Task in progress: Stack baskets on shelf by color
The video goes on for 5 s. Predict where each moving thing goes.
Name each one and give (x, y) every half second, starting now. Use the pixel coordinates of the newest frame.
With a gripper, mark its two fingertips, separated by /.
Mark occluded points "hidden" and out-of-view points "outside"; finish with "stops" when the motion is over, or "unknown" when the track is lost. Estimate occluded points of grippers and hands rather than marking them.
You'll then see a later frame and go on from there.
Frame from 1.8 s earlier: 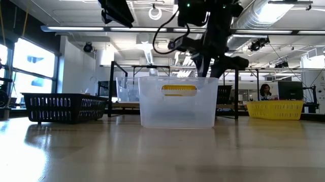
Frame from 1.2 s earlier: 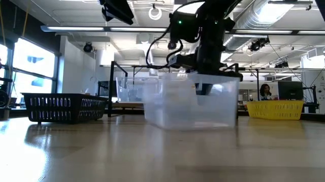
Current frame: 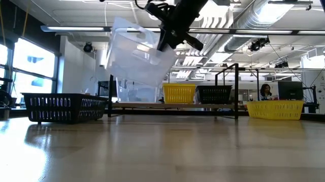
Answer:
clear plastic bin: (141, 53) (141, 54) (141, 55) (139, 54) (126, 44) (124, 37) (122, 31) (121, 31) (128, 31) (142, 29) (145, 37)
robot's left gripper: outside (122, 12)/(117, 5) (108, 23)/(99, 20) (121, 2)/(113, 1) (118, 13)/(110, 13) (108, 30)/(100, 31) (108, 29)/(107, 29) (108, 26)/(108, 26) (124, 28)/(124, 28) (142, 17)/(142, 17) (142, 31)/(142, 31)
robot's right gripper: (157, 54)/(157, 54) (161, 58)/(161, 58) (159, 56)/(159, 56) (162, 60)/(162, 60) (152, 51)/(152, 51) (148, 35)/(148, 35) (150, 32)/(150, 32) (150, 25)/(155, 33) outside/(175, 7) outside outside

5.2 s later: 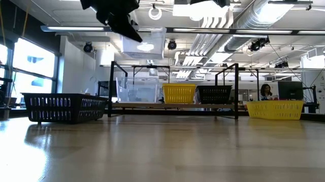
clear plastic bin: (144, 43) (140, 52) (137, 62) (138, 69) (139, 78) (139, 83) stops
robot's left gripper: (141, 35)/(141, 35) (138, 49)/(138, 49) (133, 57)/(133, 57) (137, 64)/(137, 64) (137, 65)/(136, 64) (144, 56)/(142, 55) (144, 44)/(143, 42) (142, 39)/(141, 36) (142, 39)/(141, 36) (144, 37)/(143, 34) (144, 37)/(143, 34)
robot's right gripper: outside/(189, 3) (187, 1)/(191, 7) (188, 5)/(192, 11) (188, 5)/(192, 11) (188, 5)/(192, 10) (189, 6)/(193, 11) (203, 22)/(208, 27) (236, 32)/(241, 35) (254, 24)/(258, 27) (290, 59)/(290, 59) (296, 78)/(293, 78)

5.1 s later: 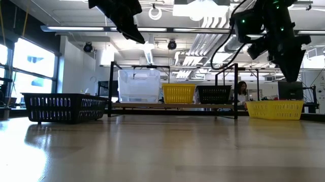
yellow plastic basket: (275, 110) (275, 110) (275, 110) (275, 110) (277, 104) (284, 91) (262, 59) (202, 28) (184, 34) (178, 48) (180, 59)
robot's left gripper: (144, 37)/(143, 34) (144, 37)/(143, 34) (144, 37)/(143, 34) (144, 37)/(143, 34) (144, 37)/(143, 35) (144, 37)/(143, 35) (143, 38)/(143, 36) (134, 46)/(135, 44) (131, 44)/(132, 43) (120, 43)/(121, 42) (119, 43)/(120, 42)
robot's right gripper: (295, 81)/(292, 81) (285, 93)/(280, 92) (285, 100)/(280, 98) (284, 107)/(279, 105) (284, 110)/(283, 109) (286, 90)/(286, 90) (258, 49)/(258, 49) (196, 5)/(196, 5) (174, 9)/(174, 9) (176, 41)/(176, 41) (175, 55)/(175, 55)

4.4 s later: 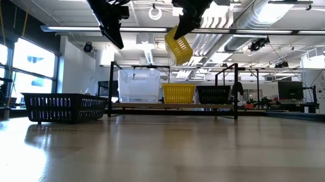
yellow plastic basket: (178, 45) (179, 57) (181, 68) (181, 75) (181, 78) (180, 81) (180, 89) stops
robot's left gripper: (121, 43)/(122, 41) (119, 43)/(120, 42) (119, 43)/(120, 42) (118, 44)/(120, 42) (118, 44)/(120, 42) (119, 44)/(120, 42) (118, 44)/(119, 42) (107, 44)/(107, 41) (81, 44)/(85, 40) (54, 63)/(64, 60) (50, 81)/(62, 80)
robot's right gripper: (175, 39)/(175, 39) (177, 53)/(177, 53) (177, 66)/(177, 66) (179, 72)/(179, 72) (181, 72)/(181, 72) (180, 72)/(180, 72) (186, 66)/(187, 67) (181, 50)/(183, 51) (190, 31)/(191, 33) (194, 20)/(194, 22) (193, 15)/(193, 18)

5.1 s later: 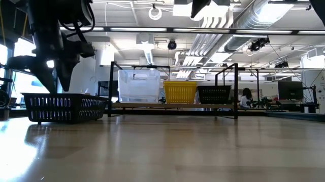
black plastic basket: (66, 108) (75, 103) (88, 93) (123, 40) (140, 21) (150, 25) (152, 27) (155, 29) (160, 33) (174, 41) (191, 32)
robot's left gripper: (52, 85)/(64, 82) (56, 99)/(67, 97) (79, 88)/(80, 87) (112, 46)/(112, 46) (128, 24)/(128, 24) (138, 28)/(138, 28) (139, 29)/(139, 29) (141, 27)/(141, 27) (139, 30)/(144, 26) (135, 38)/(144, 32) (134, 33)/(139, 28)
robot's right gripper: (193, 15)/(193, 17) (193, 13)/(193, 16) outside outside outside outside (163, 11)/(160, 13) (165, 25)/(164, 25) (168, 27)/(168, 27) (182, 31)/(182, 31) (188, 21)/(188, 21)

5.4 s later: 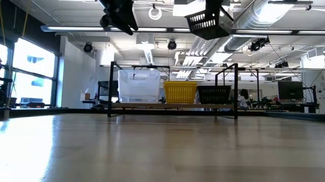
clear plastic bin: (139, 83) (139, 83) (139, 83) (140, 83) (140, 83) (141, 83) (142, 83) (142, 83) (142, 83) (144, 83) (146, 83)
yellow plastic basket: (180, 90) (180, 90) (180, 90) (180, 90) (181, 90) (182, 90) (183, 90) (183, 90) (183, 90) (185, 90) (187, 90)
black plastic basket: (209, 23) (210, 41) (211, 60) (212, 72) (212, 79) (213, 83) (216, 89) (216, 90) (216, 90) (218, 91) (220, 91)
black metal shelf with wooden board: (173, 91) (173, 91) (173, 91) (174, 91) (174, 91) (175, 91) (176, 91) (176, 91) (176, 91) (178, 91) (180, 91)
clear plastic bin: (139, 90) (139, 90) (139, 90) (139, 90) (140, 90) (141, 90) (142, 90) (142, 90) (142, 90) (144, 90) (146, 90)
yellow plastic basket: (180, 94) (180, 94) (180, 94) (180, 94) (181, 94) (182, 94) (183, 94) (183, 94) (183, 94) (185, 94) (187, 94)
black plastic basket: (214, 95) (214, 95) (214, 95) (214, 95) (215, 95) (216, 95) (217, 95) (217, 95) (217, 95) (219, 95) (221, 95)
robot's left gripper: (132, 28)/(137, 24) (132, 30)/(137, 27) (130, 33)/(135, 30) (129, 33)/(134, 31) stops
robot's right gripper: (206, 20)/(206, 20) (210, 35)/(210, 35) (211, 57)/(211, 57) (215, 71)/(215, 71) (215, 80)/(215, 80) (219, 82)/(219, 82) (218, 82)/(218, 81) (218, 78)/(218, 77) (213, 78)/(213, 78) (215, 87)/(216, 87) (205, 76)/(207, 76)

